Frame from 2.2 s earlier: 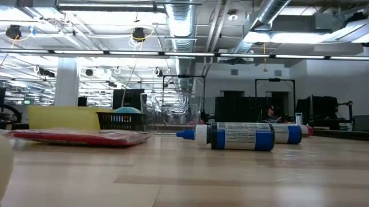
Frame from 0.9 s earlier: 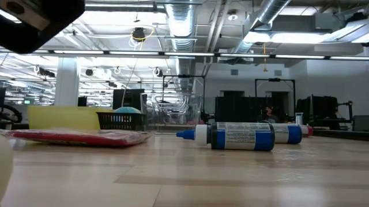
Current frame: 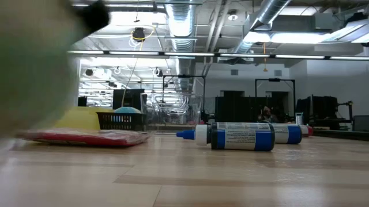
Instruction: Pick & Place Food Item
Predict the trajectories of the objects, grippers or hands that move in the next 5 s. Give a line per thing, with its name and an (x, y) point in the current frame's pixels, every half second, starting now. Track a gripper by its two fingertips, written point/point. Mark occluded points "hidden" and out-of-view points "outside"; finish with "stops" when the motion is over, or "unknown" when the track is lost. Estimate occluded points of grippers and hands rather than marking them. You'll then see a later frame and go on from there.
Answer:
cream ball with brown lettering: (20, 64) (206, 5) hidden hidden hidden hidden hidden hidden hidden hidden hidden

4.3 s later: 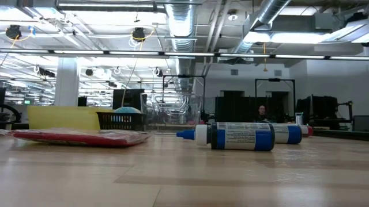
cream ball with brown lettering: hidden hidden hidden hidden hidden hidden hidden hidden (108, 48) (113, 68) (119, 94)
robot's left gripper: outside outside outside outside outside outside outside outside (113, 25)/(114, 27) (107, 77)/(108, 80) (118, 85)/(120, 88)

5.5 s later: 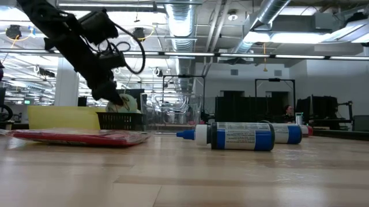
cream ball with brown lettering: (122, 107) (125, 110) (123, 112) (122, 115) stops
flat red food packet: (78, 137) (78, 137) (78, 137) (78, 137) (78, 137) (78, 137) (78, 137) (79, 137) (86, 121) (100, 80) (114, 39)
robot's left gripper: (121, 99)/(123, 102) (121, 101)/(124, 106) (119, 92)/(123, 98) (119, 59)/(123, 56) (96, 46)/(89, 29) (34, 89)/(46, 73) (23, 141)/(39, 128) (39, 146)/(54, 132) (50, 142)/(51, 142) (95, 83)/(95, 83) (115, 9)/(115, 9)

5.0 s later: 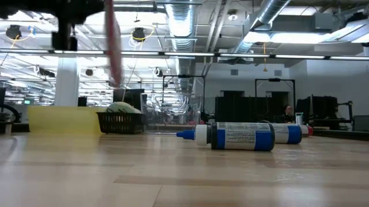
flat red food packet: (114, 39) (99, 25) (89, 55) (81, 80) (81, 96) (83, 104) hidden hidden hidden hidden hidden
robot's left gripper: (115, 9)/(115, 9) outside (85, 23)/(85, 23) (84, 54)/(84, 54) (89, 70)/(89, 70) (89, 78)/(91, 74) (88, 81)/(93, 70) (113, 45)/(115, 34) outside outside outside

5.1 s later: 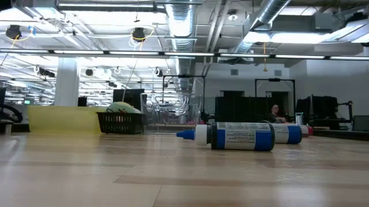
orange-red squeeze bottle: hidden hidden hidden hidden hidden hidden hidden hidden (147, 55) (159, 83) (165, 103)
robot's left gripper: outside outside outside outside outside outside outside (70, 28)/(69, 24) (154, 44)/(156, 41) (174, 71)/(176, 70) (161, 93)/(162, 92)

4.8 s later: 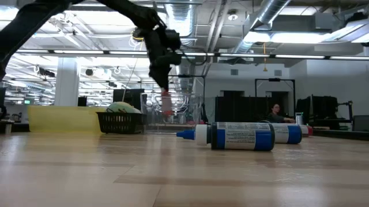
orange-red squeeze bottle: (166, 100) (162, 107) (159, 113) stops
robot's left gripper: (165, 89)/(166, 88) (159, 98)/(160, 97) (155, 104)/(157, 103) (162, 90)/(164, 90) (142, 5)/outside outside outside (8, 68)/outside outside (2, 79)/outside (98, 53)/(88, 46)

